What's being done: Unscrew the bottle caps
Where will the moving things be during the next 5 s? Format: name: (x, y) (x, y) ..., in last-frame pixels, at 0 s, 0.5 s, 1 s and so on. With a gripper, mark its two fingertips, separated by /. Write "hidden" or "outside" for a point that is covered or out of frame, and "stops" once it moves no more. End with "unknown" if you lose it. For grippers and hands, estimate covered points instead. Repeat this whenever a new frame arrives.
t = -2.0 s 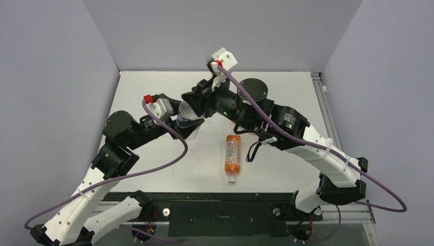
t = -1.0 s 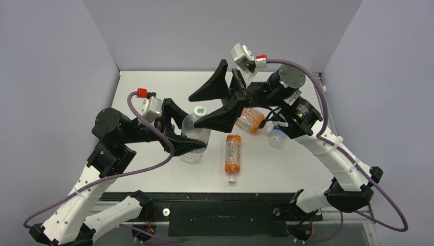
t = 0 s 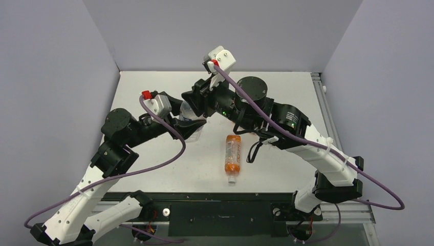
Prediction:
clear water bottle: (191, 118) (194, 124) (198, 135) (195, 122) (191, 113) (191, 115) (196, 129) (195, 127) (191, 111) (192, 113) (196, 120)
white bottle cap: hidden hidden (204, 113) hidden hidden hidden (201, 111) (200, 103) (196, 89) (196, 90) (200, 96)
robot's left gripper: (199, 106)/(205, 117) (205, 114)/(208, 126) (210, 131)/(209, 145) (202, 109)/(207, 121) (197, 102)/(204, 113) (196, 102)/(203, 113) (207, 123)/(208, 137) (208, 127)/(208, 141) (198, 101)/(204, 112) (195, 98)/(203, 109) (200, 103)/(206, 115)
robot's right gripper: (184, 94)/(189, 90) (186, 105)/(188, 99) (191, 125)/(189, 113) (186, 98)/(202, 81) (185, 88)/(195, 81) (187, 90)/(191, 87) (191, 114)/(191, 108) (196, 109)/(197, 87) (189, 90)/(209, 75) (187, 87)/(194, 82) (190, 92)/(193, 88)

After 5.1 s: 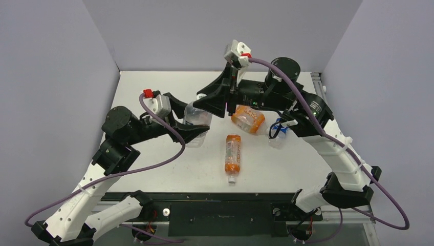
clear water bottle: (197, 122) (197, 132) (194, 123) (191, 111) (190, 110) (190, 111) (194, 120) (196, 126) (193, 122) (191, 114) (192, 115)
white bottle cap: (201, 98) (202, 109) (201, 109) hidden hidden hidden hidden (200, 103) (197, 101) hidden hidden
robot's left gripper: (205, 112)/(209, 124) (209, 130)/(207, 144) (203, 111)/(207, 124) (196, 100)/(203, 111) (195, 99)/(203, 110) (196, 99)/(203, 110) (197, 101)/(204, 111) (208, 126)/(208, 141) (201, 108)/(206, 121) (196, 102)/(203, 113) (198, 102)/(204, 113)
robot's right gripper: (194, 102)/(196, 97) (197, 120)/(195, 114) (193, 109)/(204, 85) (183, 86)/(200, 75) (184, 84)/(197, 76) (181, 90)/(190, 83) (185, 89)/(189, 85) (190, 121)/(189, 114) (182, 101)/(197, 82) (176, 90)/(191, 80) (181, 91)/(186, 87)

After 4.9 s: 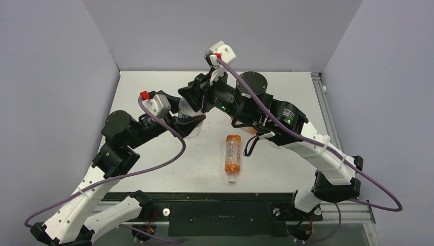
clear water bottle: (191, 113) (199, 130) (197, 127) (190, 111) (189, 111) (191, 113) (199, 126) (201, 130) (199, 128) (197, 125) (194, 118)
white bottle cap: hidden (204, 107) (201, 105) (194, 88) hidden hidden hidden hidden hidden (201, 101) hidden
robot's left gripper: (197, 102)/(204, 113) (209, 121)/(211, 134) (207, 118)/(209, 131) (196, 100)/(204, 111) (195, 99)/(202, 110) (195, 100)/(202, 110) (210, 118)/(212, 130) (211, 122)/(212, 135) (210, 121)/(211, 134) (207, 119)/(209, 132) (199, 104)/(205, 115)
robot's right gripper: (180, 90)/(186, 86) (187, 117)/(188, 110) (184, 116)/(191, 95) (180, 95)/(200, 82) (180, 89)/(189, 84) (181, 89)/(187, 86) (186, 107)/(187, 102) (187, 113)/(187, 108) (188, 112)/(190, 107) (190, 106)/(203, 85) (189, 85)/(207, 75)

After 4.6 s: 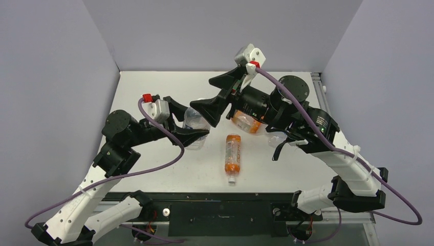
clear water bottle: (197, 124) (192, 116) (190, 110) (196, 127) (198, 133) (194, 132) (191, 136) stops
white bottle cap: (201, 101) hidden hidden (203, 99) hidden hidden hidden hidden (254, 157) stops
robot's left gripper: (205, 115)/(208, 128) (197, 102)/(204, 112) (195, 98)/(202, 109) (203, 107)/(208, 118) (210, 132)/(209, 146) (198, 129)/(203, 139) (194, 131)/(199, 141) (194, 131)/(200, 141) (197, 130)/(202, 140) stops
robot's right gripper: (191, 102)/(207, 83) (184, 83)/(203, 74) (185, 84)/(191, 81) (188, 93)/(191, 88) (205, 96)/(204, 90) (241, 115)/(245, 114) (253, 141)/(257, 141) (247, 147)/(261, 150) (235, 93)/(250, 92) (189, 112)/(199, 104) (187, 123)/(191, 118)

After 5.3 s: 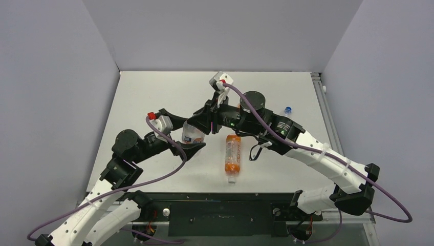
clear water bottle: (193, 135) (203, 122) (200, 116) stops
wide orange-labelled bottle: (250, 120) (250, 120) (250, 120) (250, 120) (250, 120) (250, 120) (250, 120) (249, 113) stops
robot's left gripper: (194, 121)/(205, 141) (171, 124)/(188, 140) (173, 130)/(189, 146) (174, 130)/(190, 146) (175, 129)/(190, 145) (175, 127)/(190, 144) (181, 126)/(195, 144) (183, 126)/(195, 147) stops
robot's right gripper: (189, 119)/(192, 116) (200, 100)/(204, 97) (195, 100)/(199, 99) (194, 103)/(197, 102) (190, 107)/(204, 102) (223, 82)/(239, 80) (261, 118)/(277, 119) (250, 130)/(265, 130) (247, 116)/(262, 118) (255, 108)/(267, 120) (263, 109)/(267, 124)

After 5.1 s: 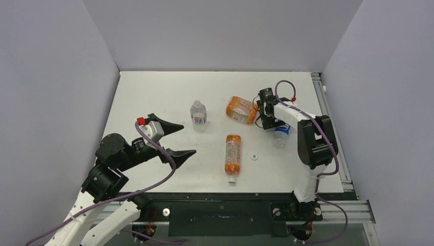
wide orange-labelled bottle: (245, 111) (242, 111) (241, 112) (242, 107) (241, 94) (230, 108) (217, 115) (205, 123) (200, 123) (193, 126) (192, 124)
robot's left gripper: (185, 127)/(196, 148) (183, 126)/(195, 148) (181, 126)/(193, 148) (182, 126)/(194, 148) (182, 114)/(195, 137) (191, 110)/(201, 133) (192, 115)/(199, 140) (184, 109)/(196, 129) (195, 116)/(202, 136) (199, 113)/(204, 130) (197, 114)/(201, 125)
robot's right gripper: (261, 109)/(264, 124) (256, 104)/(257, 119) (256, 110)/(256, 115) (260, 105)/(260, 109) (262, 67)/(264, 71) (231, 82)/(236, 82) (205, 93)/(210, 91) (200, 97)/(206, 94) (196, 93)/(202, 90) (187, 100)/(193, 97) (190, 85)/(215, 77)

